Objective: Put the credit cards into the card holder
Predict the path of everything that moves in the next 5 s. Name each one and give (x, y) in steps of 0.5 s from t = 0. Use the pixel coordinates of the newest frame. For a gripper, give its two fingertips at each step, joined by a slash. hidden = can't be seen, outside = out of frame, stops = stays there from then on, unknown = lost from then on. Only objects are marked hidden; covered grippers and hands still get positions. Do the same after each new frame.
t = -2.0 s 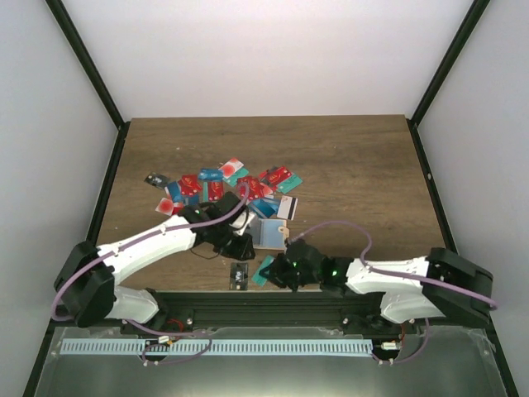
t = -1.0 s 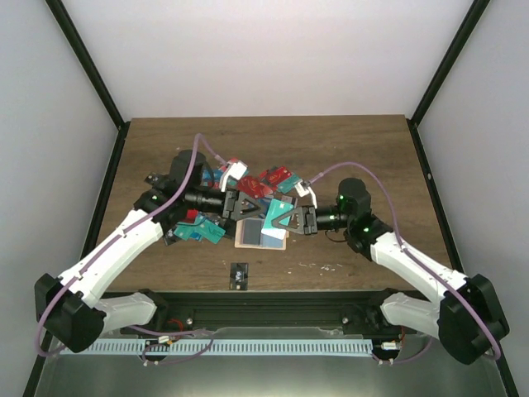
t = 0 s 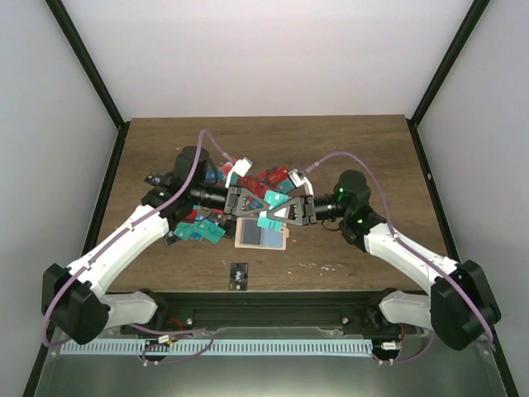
teal credit card: (274, 211) (257, 216) (255, 225) (254, 233) (257, 234) (260, 232) (263, 229) (262, 226) (264, 227) stops
robot's left gripper: (269, 208)/(269, 208) (254, 214)/(255, 214) (251, 221)/(252, 221) (252, 229)/(253, 229) (255, 230)/(255, 230) (258, 228)/(258, 228) (261, 226)/(261, 226) (260, 222)/(260, 222) (262, 223)/(262, 223) stops
robot's right gripper: (269, 215)/(268, 214) (277, 220)/(286, 224) (287, 234)/(299, 241) (288, 237)/(299, 243) (285, 237)/(296, 243) (283, 238)/(293, 243) (282, 235)/(292, 240) stops

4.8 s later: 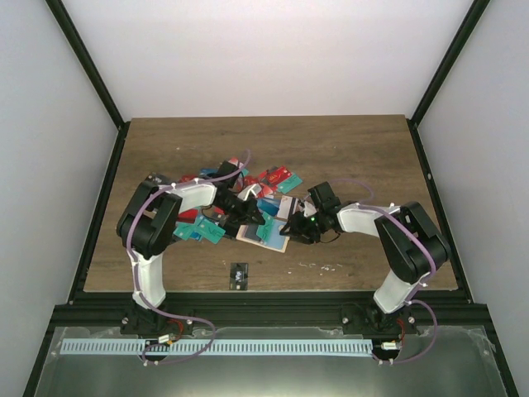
beige card holder with blue sleeves: (264, 232) (261, 233) (260, 233) (259, 233) (259, 233) (259, 233) (259, 233) (258, 233) (257, 233) stops
robot's left gripper: (264, 224)/(264, 224) (265, 226)/(266, 226) (264, 226)/(265, 226) (263, 228)/(264, 228) (265, 229)/(265, 229) (265, 230)/(266, 230) (266, 231)/(268, 230) (266, 231)/(269, 229) (264, 233)/(270, 230) (253, 235)/(270, 230) (259, 225)/(260, 224)

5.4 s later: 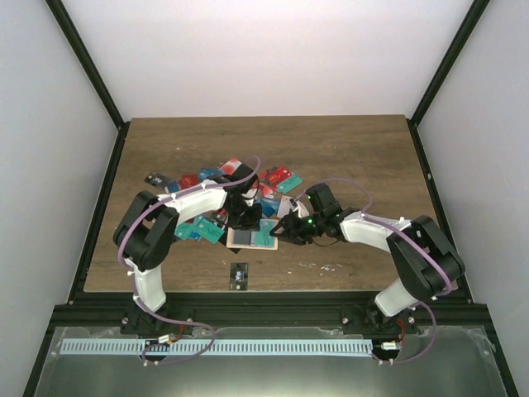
robot's left gripper: (258, 229)/(259, 229) (255, 235)/(256, 235) (255, 236)/(256, 236) (255, 236)/(256, 236) (255, 236)/(256, 235) (255, 235)/(256, 235) (246, 220)/(246, 220) (221, 231)/(222, 230) (214, 255)/(221, 253) (222, 262)/(231, 260) (233, 260)/(241, 259)
robot's right gripper: (271, 233)/(278, 237) (271, 235)/(278, 239) (270, 234)/(277, 238) (267, 234)/(275, 239) (262, 232)/(270, 236) (260, 229)/(267, 232) (250, 228)/(257, 231) (230, 228)/(238, 231) (237, 227)/(245, 229) (254, 271)/(267, 275) (259, 289)/(273, 294)

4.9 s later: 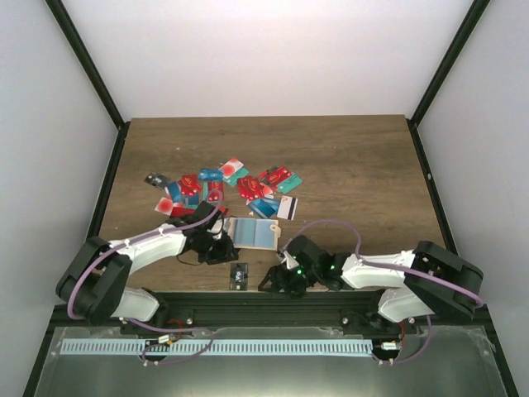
black VIP card: (239, 276) (239, 281) (238, 283) (238, 282) (237, 278) (238, 269) (241, 253) (250, 228) (253, 218) (256, 215) (258, 216)
robot's left gripper: (230, 260)/(238, 258) (239, 265)/(247, 264) (230, 267)/(239, 267) (230, 271)/(238, 270) (228, 273)/(237, 272) (227, 257)/(237, 255) (220, 244)/(233, 241) (238, 230)/(247, 227) (251, 218)/(251, 218) (254, 215)/(254, 215) (255, 216)/(259, 214)
robot's right gripper: (259, 289)/(273, 293) (254, 292)/(269, 299) (234, 294)/(248, 300) (236, 293)/(243, 298) (238, 293)/(238, 293) (240, 293)/(240, 293) (246, 267)/(246, 267) (257, 240)/(257, 240) (259, 233)/(260, 233) (262, 212)/(263, 213) (263, 214)/(263, 214)

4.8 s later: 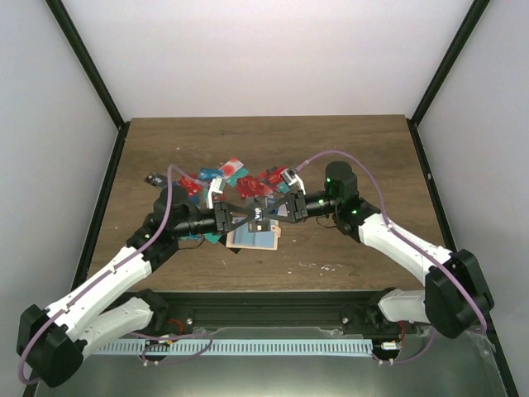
black VIP card: (258, 214) (260, 221) (263, 227) (263, 230) (260, 229) stops
robot's left gripper: (256, 215)/(256, 215) (245, 212)/(251, 210) (223, 224)/(225, 223) (223, 228)/(224, 228) (224, 234)/(225, 234) (227, 235)/(229, 235) stops
robot's right gripper: (263, 214)/(263, 214) (265, 220)/(265, 220) (270, 231)/(270, 231) (267, 229)/(267, 229) (264, 228)/(264, 228) (263, 228)/(263, 228) (261, 228)/(262, 228) (266, 223)/(266, 223) (267, 225)/(267, 225) (265, 226)/(265, 226) (263, 225)/(263, 225)

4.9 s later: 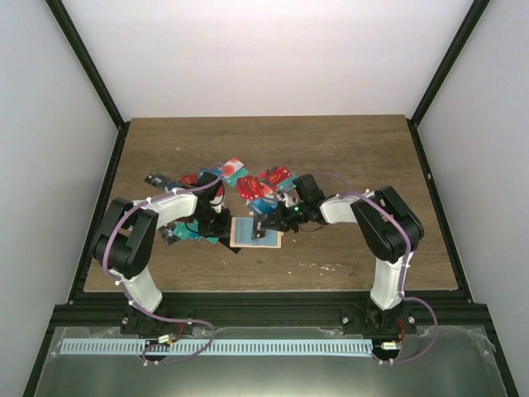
black VIP card: (259, 227) (258, 229) (254, 231) (251, 232) stops
robot's left gripper: (229, 235)/(230, 235) (229, 235)/(230, 235) (229, 236)/(230, 235) (230, 236)/(231, 236) (230, 236)/(231, 236) (230, 236)/(231, 236) (230, 236)/(231, 236) (231, 236)/(231, 235) (231, 235)/(232, 235) (225, 223)/(230, 221) (231, 192)/(237, 190)
robot's right gripper: (263, 225)/(263, 225) (261, 228)/(262, 228) (257, 230)/(257, 230) (254, 230)/(254, 230) (251, 231)/(251, 231) (249, 232)/(249, 233) (248, 233)/(253, 236) (249, 233)/(258, 238) (242, 230)/(251, 235) (247, 221)/(256, 225) (257, 185)/(268, 190)

